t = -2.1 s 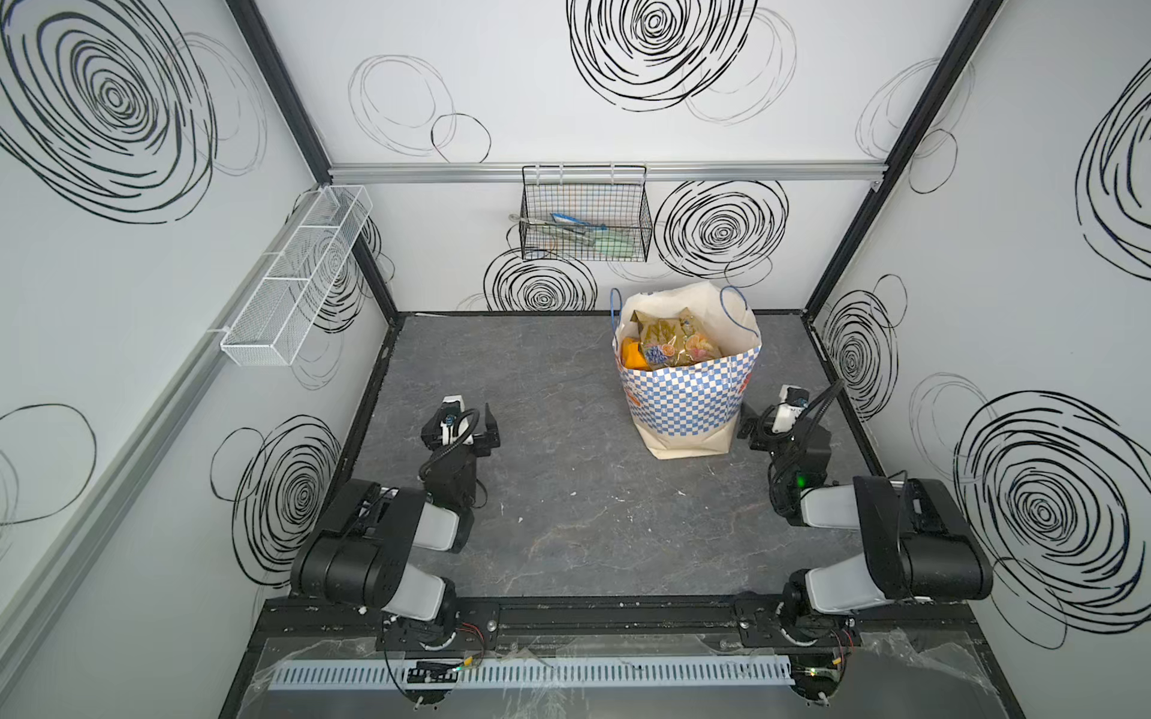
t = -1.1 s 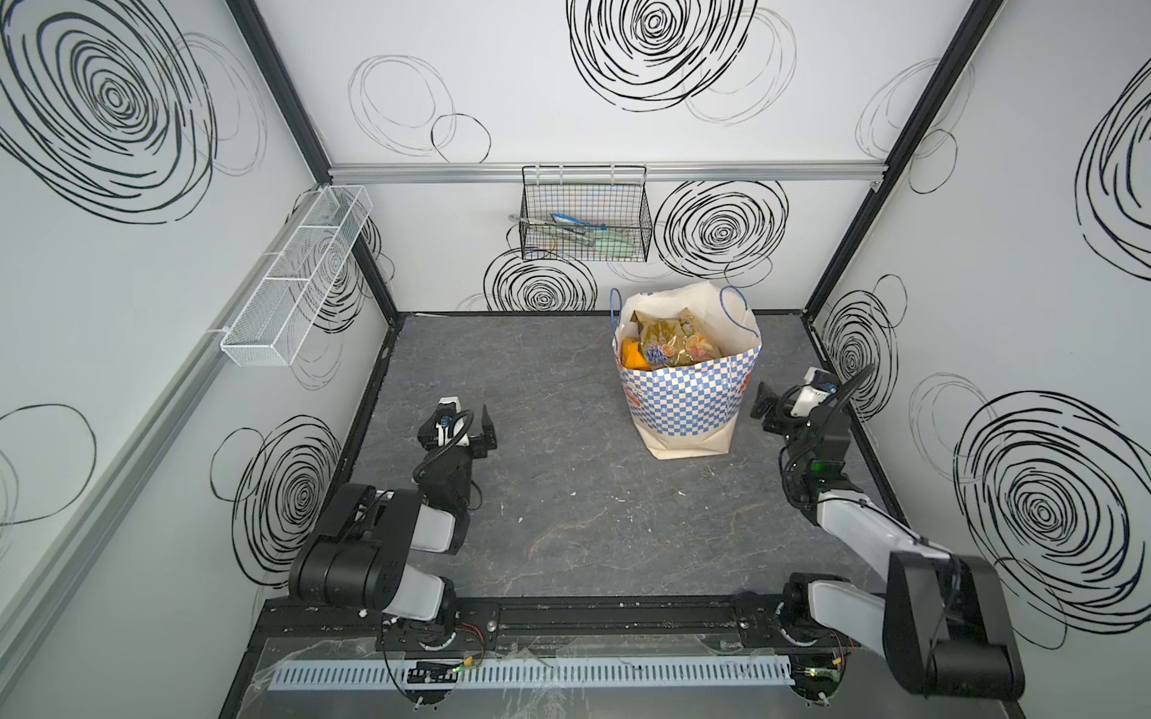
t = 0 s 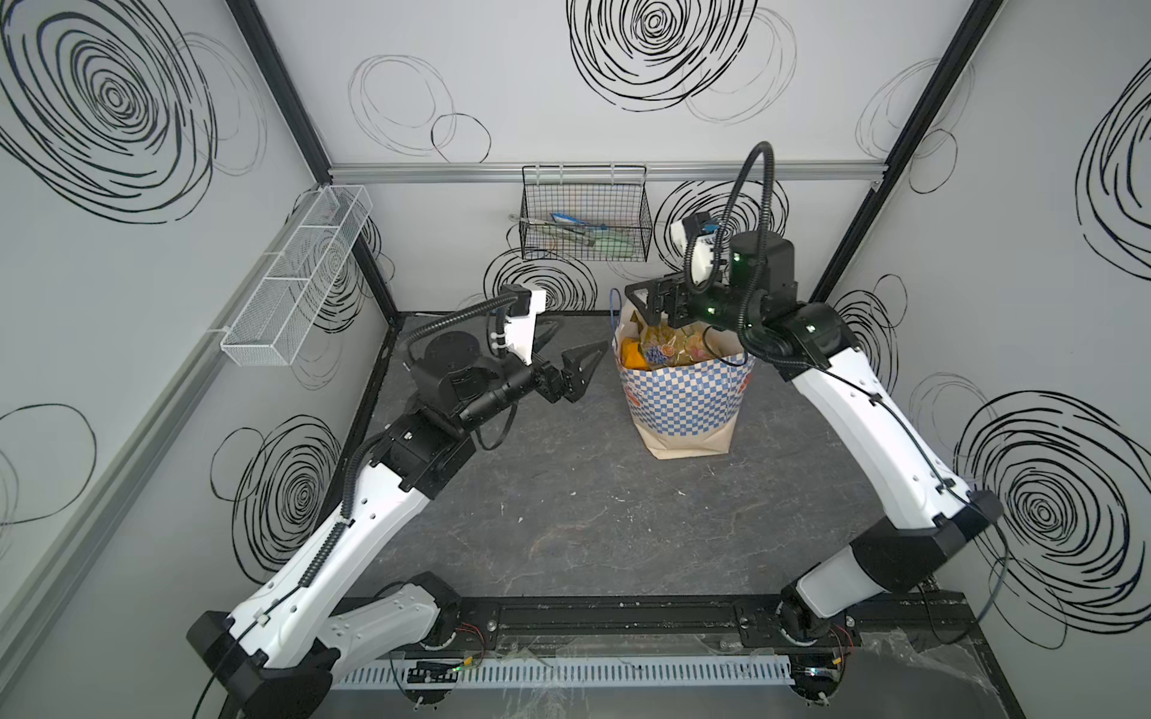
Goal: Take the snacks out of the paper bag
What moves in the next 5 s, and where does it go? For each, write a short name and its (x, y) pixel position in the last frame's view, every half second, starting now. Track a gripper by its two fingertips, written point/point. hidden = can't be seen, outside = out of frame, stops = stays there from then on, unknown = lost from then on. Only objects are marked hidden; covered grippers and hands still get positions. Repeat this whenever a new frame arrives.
gold snack bag: (674, 342) (674, 342) (674, 343) (680, 342) (684, 338) (662, 320) (637, 296) (649, 301) (752, 387) (727, 491) (708, 531)
left gripper: (563, 320)/(608, 343) (554, 338)/(595, 367) (561, 343)/(598, 373) (565, 346)/(600, 377) (570, 350)/(604, 382) (575, 353)/(606, 385) (576, 356)/(604, 390) (569, 367)/(595, 411) (574, 392)/(594, 446) (628, 467)/(640, 530) (609, 456)/(627, 513)
right gripper: (626, 288)/(669, 279) (631, 307)/(669, 300) (633, 321)/(652, 315) (645, 313)/(653, 308) (654, 292)/(661, 288) (642, 267)/(650, 264) (635, 251)/(644, 247) (679, 256)/(688, 251) (782, 339)/(791, 333) (737, 449)/(745, 444) (702, 473)/(709, 468)

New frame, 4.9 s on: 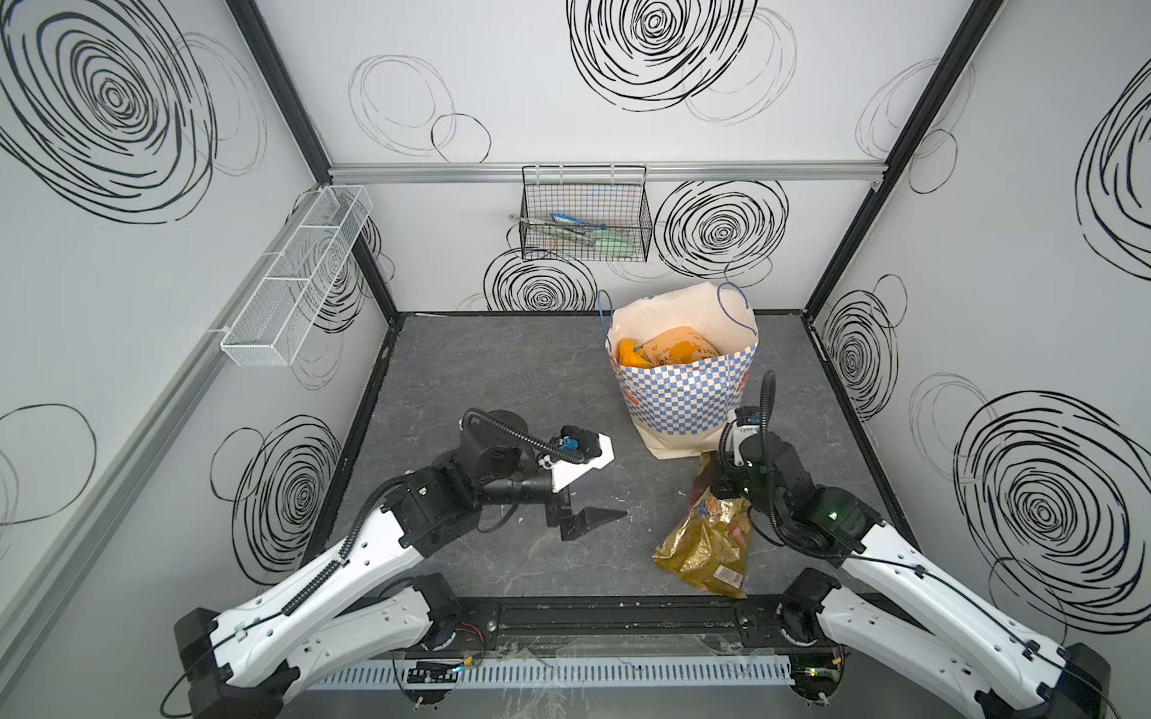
gold snack bag: (710, 530) (693, 533) (665, 524) (655, 518) stops
left gripper: (610, 457)/(628, 514) (607, 451)/(625, 506) (605, 446)/(623, 498) (604, 442)/(622, 494) (601, 437)/(621, 490) (593, 338)/(625, 372) (577, 347)/(614, 369) (595, 358)/(628, 392) stops
right gripper: (709, 473)/(716, 467) (660, 474)/(667, 469) (620, 459)/(635, 454) (606, 437)/(644, 428) (639, 337)/(684, 329) (624, 289)/(664, 282) (621, 326)/(653, 319) (621, 349)/(646, 340) (631, 357)/(641, 351) (642, 355)/(650, 349) (652, 335)/(659, 330)

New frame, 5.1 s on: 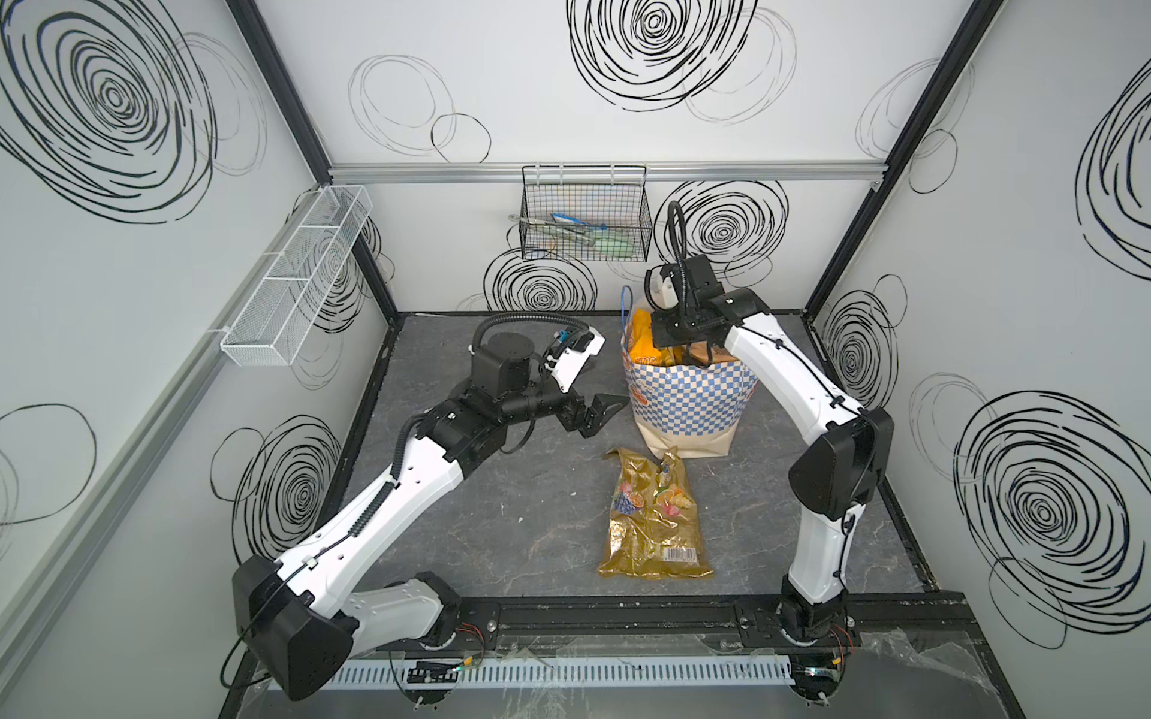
yellow snack pack: (651, 342) (657, 326) (660, 301) (661, 290) (643, 282) (557, 375) (565, 444) (565, 469) (555, 478) stops
light orange snack pouch: (703, 354) (713, 350) (713, 348) (702, 351) (678, 354) hidden (678, 354) stops
left gripper: (599, 361)/(631, 399) (599, 363)/(633, 400) (598, 363)/(632, 400) (595, 368)/(629, 407) (578, 398)/(620, 442) (507, 436)/(557, 465) (486, 461)/(536, 480) (480, 467)/(530, 484) (485, 462)/(536, 477) (519, 440)/(568, 453) (559, 368)/(606, 385)
right gripper: (653, 333)/(660, 327) (658, 311)/(666, 306) (664, 288)/(671, 283) (665, 277)/(673, 272) (650, 267)/(659, 262) (566, 354)/(575, 347) (557, 434)/(566, 426) (549, 460)/(559, 453) (542, 447)/(571, 433) (582, 358)/(624, 347) (635, 287)/(676, 279)

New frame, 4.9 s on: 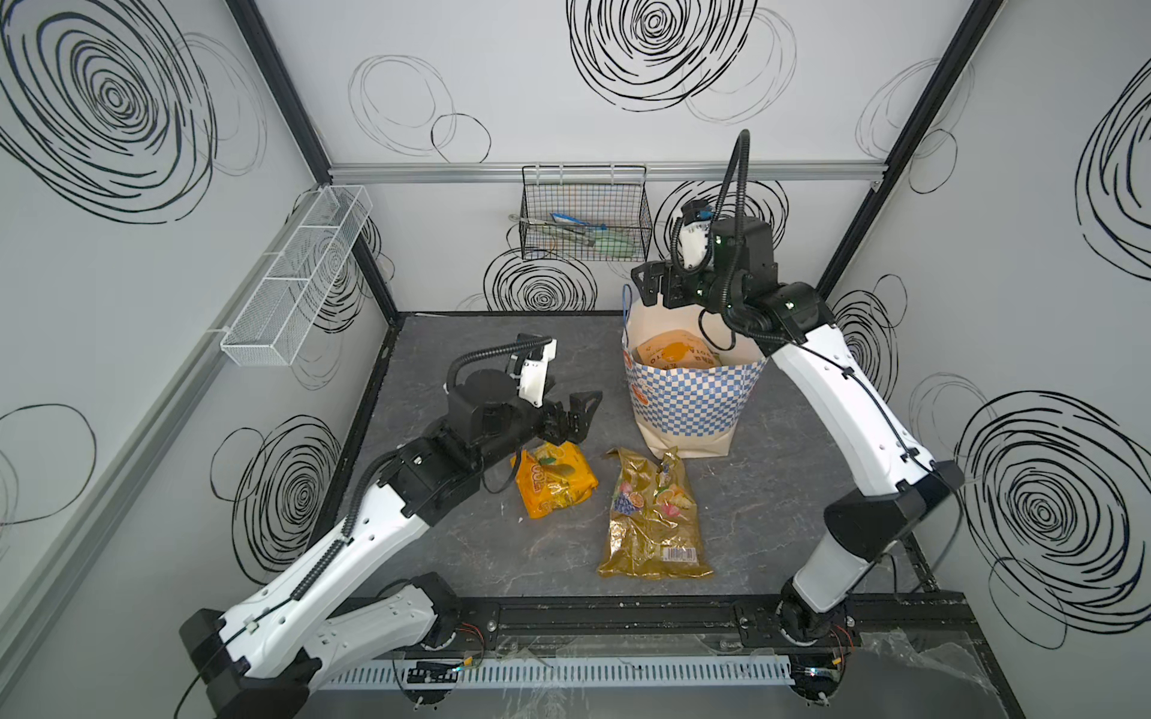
light orange snack pouch: (678, 354) (678, 354) (676, 359) (675, 361) (673, 356) (677, 337) (686, 307) (689, 289) (658, 257) (534, 336) (536, 381)
left gripper: (554, 377)/(602, 392) (574, 342)/(615, 365) (593, 363)/(628, 399) (597, 366)/(629, 402) (597, 367)/(629, 403) (597, 367)/(629, 402) (595, 365)/(627, 401) (592, 363)/(626, 399) (545, 379)/(590, 408) (482, 428)/(532, 442) (478, 455)/(527, 464)
right gripper: (631, 273)/(674, 266) (646, 324)/(680, 316) (649, 358)/(680, 349) (660, 364)/(678, 358) (666, 361)/(675, 355) (673, 342)/(680, 337) (681, 319)/(688, 313) (685, 305)/(692, 299) (649, 264)/(660, 259) (532, 342)/(541, 334) (536, 386)/(545, 379)

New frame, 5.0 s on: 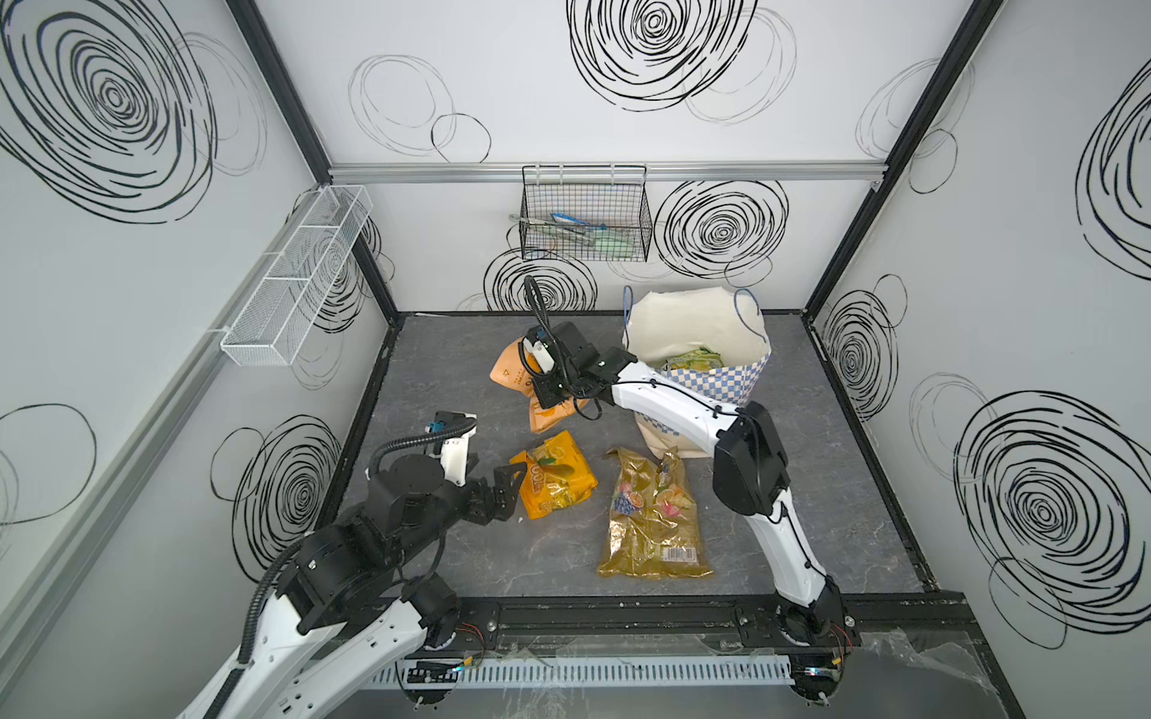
light orange snack pouch: (536, 381) (557, 392) (567, 397) stops
left gripper: (478, 455)/(527, 464) (491, 459)/(538, 469) (496, 457)/(544, 466) (513, 434)/(560, 444) (572, 357)/(619, 372) (602, 345)/(642, 368) (617, 356)/(649, 390) stops
right gripper: (536, 386)/(545, 379) (546, 402)/(556, 395) (542, 390)/(572, 377) (553, 344)/(591, 334) (636, 302)/(677, 294) (651, 322)/(687, 313) (646, 345)/(678, 338) (646, 363)/(674, 356) (654, 365)/(666, 359) (660, 342)/(668, 337) (670, 318)/(679, 312)

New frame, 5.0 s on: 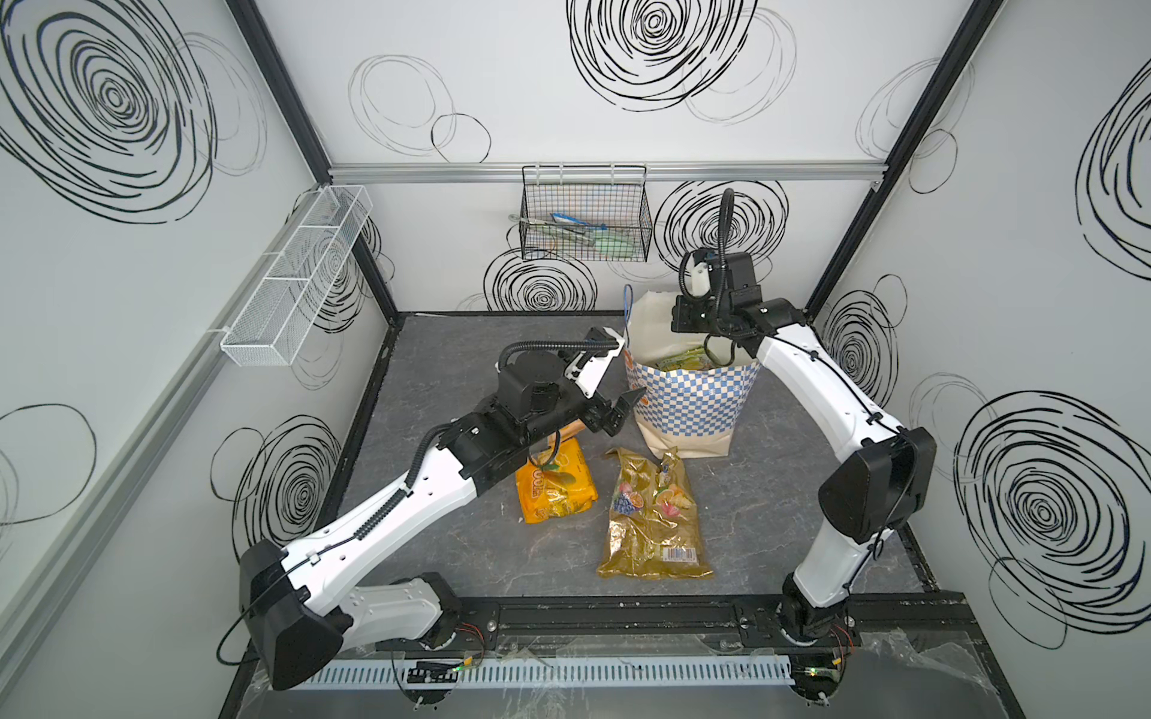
green snack bag: (689, 365) (689, 365) hidden hidden hidden (687, 361) (694, 343) (692, 319) (692, 301) (702, 285) (752, 289)
left gripper: (615, 354)/(647, 388) (615, 354)/(647, 388) (615, 354)/(647, 388) (615, 354)/(647, 388) (615, 354)/(647, 388) (615, 354)/(647, 388) (615, 354)/(647, 388) (618, 358)/(650, 393) (619, 359)/(651, 395) (621, 370)/(653, 405) (621, 390)/(653, 421)
right gripper: (671, 316)/(680, 311) (653, 342)/(685, 334) (673, 367)/(701, 361) (680, 368)/(700, 366) (685, 366)/(693, 362) (684, 357)/(691, 351) (685, 334)/(692, 329) (685, 301)/(694, 296) (688, 278)/(697, 273) (702, 261)/(711, 256) (754, 264)/(764, 259)

